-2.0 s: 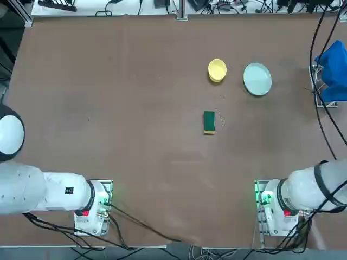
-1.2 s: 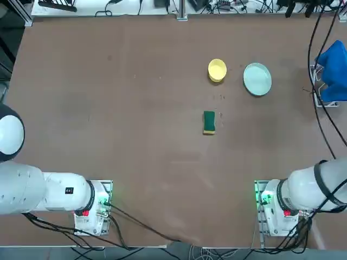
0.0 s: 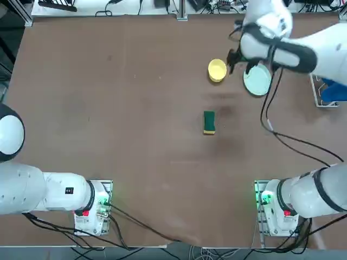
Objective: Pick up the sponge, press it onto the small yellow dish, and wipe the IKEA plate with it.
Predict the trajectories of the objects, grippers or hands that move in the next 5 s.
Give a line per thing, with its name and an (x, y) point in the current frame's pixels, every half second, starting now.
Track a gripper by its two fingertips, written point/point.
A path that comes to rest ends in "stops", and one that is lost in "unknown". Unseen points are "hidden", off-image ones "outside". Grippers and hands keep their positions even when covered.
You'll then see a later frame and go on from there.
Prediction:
green and yellow sponge: (209, 122) (209, 122) (209, 122) (209, 122) (209, 122) (209, 122) (209, 122) (209, 122) (208, 121) (212, 110) (216, 91)
black two-finger gripper: (230, 73)/(247, 73) (217, 86)/(232, 86) (208, 100)/(222, 100) (204, 110)/(218, 110) (203, 116)/(217, 116) (201, 122)/(216, 122) (202, 122)/(215, 122) (204, 122)/(213, 122) (205, 120)/(211, 120) (208, 109)/(215, 109) (213, 89)/(220, 89)

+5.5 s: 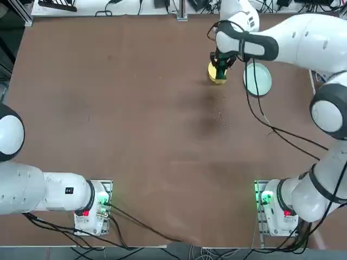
green and yellow sponge: (221, 71) (221, 66) (221, 63) (220, 66) (219, 71) (218, 72) (218, 72) (218, 72) (218, 72) (218, 72) (218, 67)
black two-finger gripper: (217, 70)/(225, 70) (217, 64)/(224, 65) (217, 62)/(224, 63) (216, 65)/(224, 65) (215, 70)/(222, 70) (215, 71)/(222, 71) (214, 71)/(221, 72) (214, 71)/(221, 72) (214, 71)/(221, 72) (214, 71)/(221, 72) (214, 66)/(222, 66)

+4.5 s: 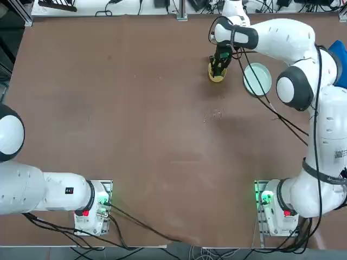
green and yellow sponge: (218, 72) (218, 67) (220, 55) (232, 45) (249, 56) (252, 65) (255, 73) (258, 82) (258, 83) (259, 85) (265, 85)
black two-finger gripper: (214, 71)/(221, 72) (214, 66)/(222, 66) (215, 54)/(223, 55) (227, 44)/(235, 44) (245, 55)/(252, 56) (248, 64)/(255, 64) (251, 73)/(258, 72) (254, 82)/(261, 81) (254, 84)/(261, 82) (255, 86)/(261, 84) (261, 86)/(267, 84)

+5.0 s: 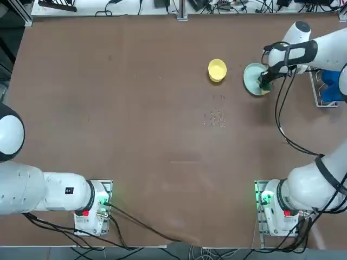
green and yellow sponge: (265, 85) (267, 82) (266, 77) (260, 73) (252, 74) (250, 78) (252, 83) (259, 86) (264, 83) (266, 77) (261, 73)
black two-finger gripper: (261, 86)/(267, 84) (264, 83)/(270, 81) (262, 78)/(268, 76) (256, 74)/(263, 72) (248, 74)/(254, 72) (246, 78)/(253, 76) (248, 84)/(255, 81) (255, 87)/(262, 84) (261, 85)/(267, 82) (262, 79)/(268, 76) (256, 75)/(263, 72)

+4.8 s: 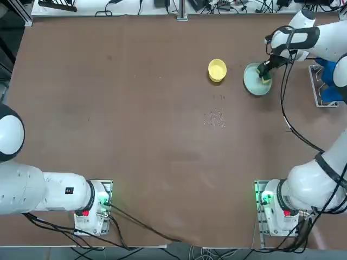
green and yellow sponge: (265, 74) (257, 73) (251, 72) (249, 73) (249, 72) (249, 70) (244, 76) (233, 84) (222, 94) (215, 105) (214, 113)
black two-finger gripper: (260, 76)/(267, 73) (252, 74)/(259, 71) (247, 73)/(253, 71) (245, 73)/(252, 71) (245, 72)/(251, 70) (245, 71)/(251, 69) (240, 77)/(247, 74) (229, 84)/(236, 83) (218, 94)/(225, 93) (211, 106)/(218, 105) (209, 113)/(218, 112)

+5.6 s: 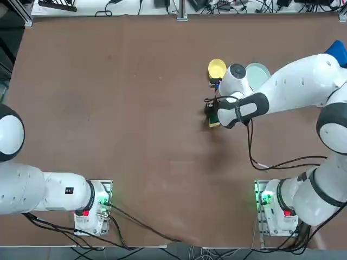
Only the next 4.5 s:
black two-finger gripper: (207, 116)/(219, 115) (206, 110)/(220, 109) (208, 96)/(222, 96) (221, 72)/(235, 73) (241, 45)/(256, 48) (261, 18)/(277, 23) (278, 9)/(297, 8) outside (278, 9)/(296, 7) (277, 11)/(294, 9)

